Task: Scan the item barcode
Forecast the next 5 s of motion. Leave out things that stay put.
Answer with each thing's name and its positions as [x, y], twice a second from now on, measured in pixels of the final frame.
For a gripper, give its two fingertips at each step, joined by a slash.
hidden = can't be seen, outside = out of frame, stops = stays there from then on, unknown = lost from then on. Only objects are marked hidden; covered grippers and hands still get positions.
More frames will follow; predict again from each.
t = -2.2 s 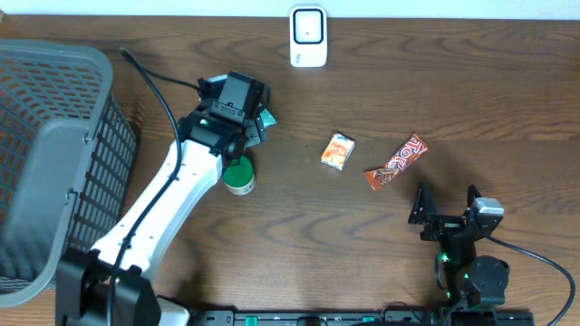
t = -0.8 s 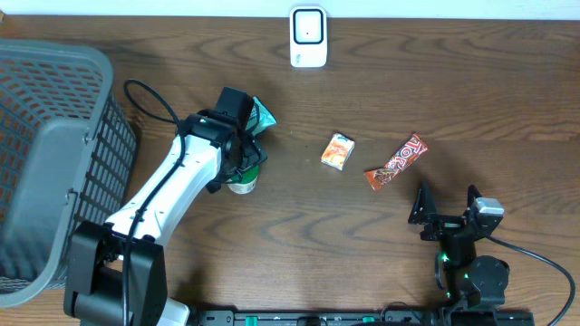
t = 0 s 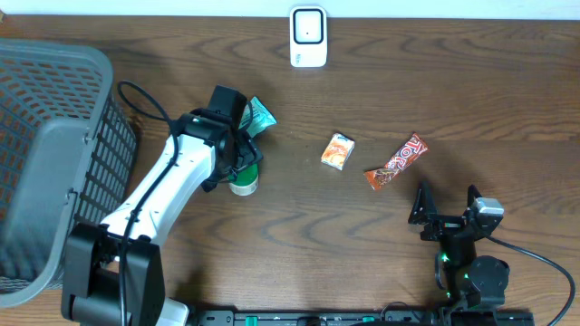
white jar with green lid: [243, 177] [244, 177] [244, 177] [245, 177] [246, 177] [265, 158] [279, 153] hidden [285, 156] stops
robot's left gripper: [214, 179]/[247, 158] [214, 179]/[246, 157] [222, 182]/[254, 160] [225, 191]/[255, 169] [235, 188]/[256, 173] [251, 167]/[274, 155] [272, 162]/[299, 157] [268, 157]/[305, 156] [253, 104]/[296, 107] [92, 101]/[155, 84] [66, 176]/[119, 142]
robot's right gripper: [423, 182]/[467, 186] [423, 182]/[467, 186] [423, 182]/[467, 186] [423, 182]/[467, 186] [423, 182]/[467, 186] [423, 182]/[467, 186] [423, 182]/[467, 186] [431, 180]/[475, 186] [413, 184]/[453, 187] [349, 112]/[388, 112] [262, 110]/[307, 103]

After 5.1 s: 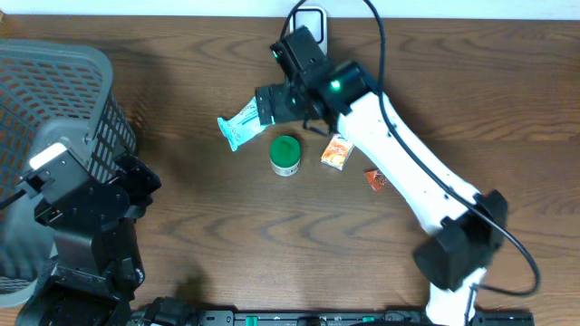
white jar with green lid: [285, 156] [285, 156] [285, 156] [285, 156] [292, 154] [301, 153] [303, 145] [300, 101] hidden hidden hidden
robot's left gripper: [69, 178]/[120, 145] [75, 183]/[126, 151] [78, 190]/[129, 158] [78, 193]/[130, 162] [78, 198]/[130, 167] [78, 199]/[131, 168] [91, 198]/[143, 171] stops
robot's right gripper: [262, 106]/[308, 101] [272, 123]/[315, 124] [259, 152]/[300, 152] [271, 161]/[306, 159] [276, 163]/[302, 161] [291, 148]/[318, 149] [286, 157]/[314, 161] [287, 68]/[314, 70] [293, 8]/[321, 6] [292, 0]/outside [290, 19]/[315, 15]

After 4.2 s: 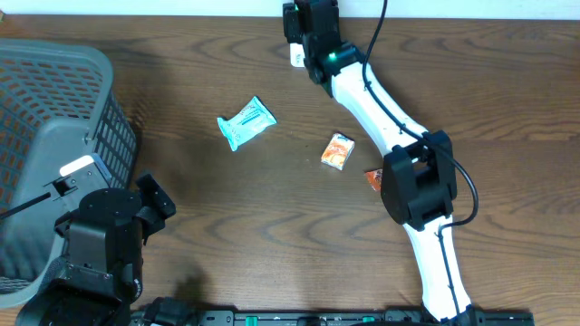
white jar with green lid: hidden hidden hidden hidden hidden [571, 152] [575, 197] [575, 198] hidden hidden [575, 198]
robot's right gripper: [292, 4]/[319, 2] [290, 7]/[316, 4] [291, 23]/[315, 19] [346, 7]/[376, 2] [497, 79]/[527, 88] outside outside outside outside [439, 69]/[460, 91] [337, 110]/[337, 110]

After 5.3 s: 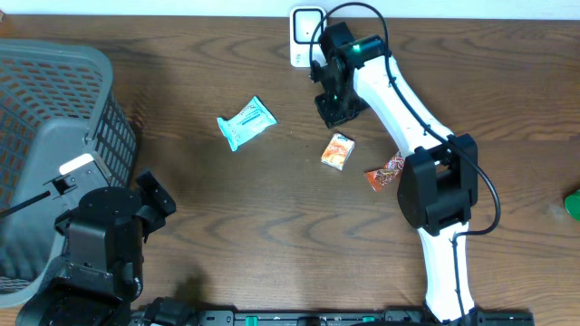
small orange and white packet: [338, 151] [338, 155] [339, 158] [340, 158] [342, 158] [342, 158] [345, 161] [359, 171] [364, 172] stops
robot's right gripper: [334, 121]/[334, 121] [338, 144]/[338, 144] [337, 129]/[337, 129] [336, 160]/[336, 160] [322, 131]/[322, 131] [320, 139]/[320, 139] [330, 159]/[330, 159] [343, 175]/[343, 175] [354, 162]/[354, 162] [377, 146]/[377, 146] [382, 159]/[382, 159]

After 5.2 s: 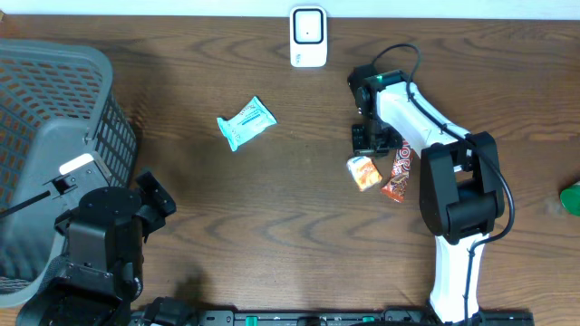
small orange and white packet: [364, 173] [364, 172] [363, 172] [363, 172] [360, 173] [357, 172] hidden hidden [305, 7] hidden hidden
robot's right gripper: [372, 156]/[372, 156] [330, 167]/[345, 158] [330, 153]/[371, 144] [338, 170]/[379, 166] [341, 176]/[374, 173] [342, 171]/[369, 169] [335, 140]/[362, 138] [306, 42]/[334, 37] [294, 2]/outside [297, 21]/[322, 16] [299, 24]/[324, 18]

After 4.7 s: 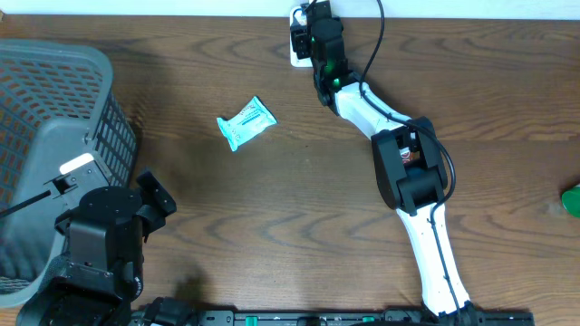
small orange and white packet: hidden hidden [495, 81] hidden hidden hidden hidden [541, 122] stops
red candy bar: [401, 166] [401, 166] [401, 166] [401, 166] [401, 166] [401, 166] [401, 166] [400, 166] [400, 168] [426, 132] [435, 105]
robot's right gripper: [297, 19]/[323, 14] [317, 22]/[341, 15] [459, 64]/[489, 64] [550, 117]/outside [526, 87]/[558, 114] [419, 95]/[450, 111] [395, 143]/[426, 150] [389, 142]/[416, 145] [398, 150]/[398, 150] [423, 117]/[423, 117] [451, 74]/[451, 74]

